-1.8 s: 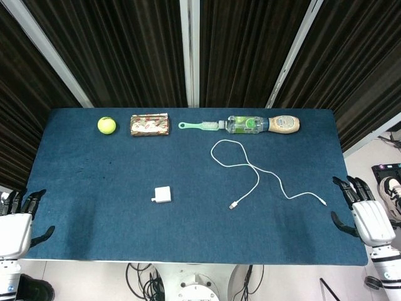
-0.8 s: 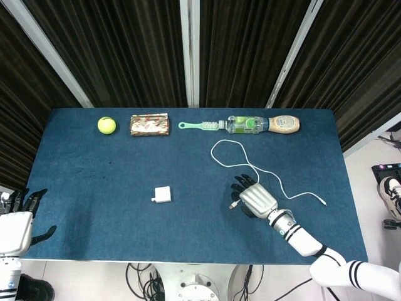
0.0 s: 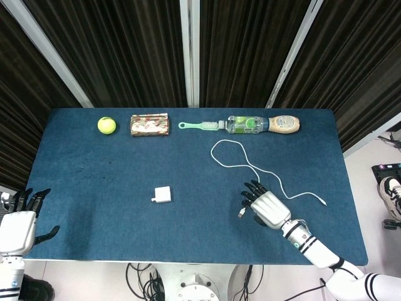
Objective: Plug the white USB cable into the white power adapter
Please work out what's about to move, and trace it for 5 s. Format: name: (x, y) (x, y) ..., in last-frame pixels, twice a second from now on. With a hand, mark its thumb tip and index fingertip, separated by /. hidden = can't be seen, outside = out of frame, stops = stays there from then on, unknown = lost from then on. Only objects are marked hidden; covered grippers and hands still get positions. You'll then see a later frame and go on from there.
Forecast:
left robot hand: (59, 226)/(50, 189) (60, 227)/(50, 190) (60, 228)/(51, 191) (60, 228)/(51, 190) (72, 224)/(69, 187) (102, 216)/(112, 180) (144, 211)/(159, 180) (157, 210)/(170, 184) (158, 209)/(171, 186) (157, 204)/(168, 182) (161, 199)/(167, 177)
right robot hand: (253, 214)/(244, 205) (248, 214)/(239, 205) (244, 213)/(236, 206) (244, 213)/(236, 206) (247, 209)/(240, 202) (255, 201)/(249, 193) (263, 186)/(258, 179) (270, 184)/(265, 176) (272, 185)/(267, 177) (271, 185)/(267, 178) (252, 185)/(247, 177)

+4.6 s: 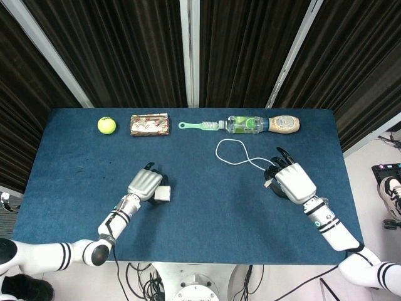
white USB cable: (265, 169) (259, 169) (255, 167) (251, 165) stops
white power adapter: (162, 193) (164, 188) (168, 183) (175, 180) (179, 181) (182, 182) (183, 182) (184, 182) stops
left robot hand: (157, 203)/(167, 181) (162, 198)/(167, 176) (167, 194)/(170, 171) (173, 192)/(176, 168) (177, 193)/(181, 168) (179, 194)/(184, 169) (180, 194)/(185, 169) (181, 194)/(186, 169) stops
right robot hand: (271, 186)/(266, 178) (247, 184)/(242, 177) (223, 183)/(218, 175) (202, 182)/(198, 174) (199, 181)/(194, 173) (199, 181)/(194, 173) (199, 181)/(195, 173) stops

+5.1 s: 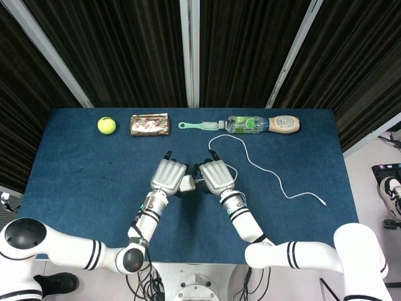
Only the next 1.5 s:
right robot hand: (200, 184)/(196, 176) (202, 184)/(198, 176) (201, 184)/(197, 176) (210, 188)/(200, 161)

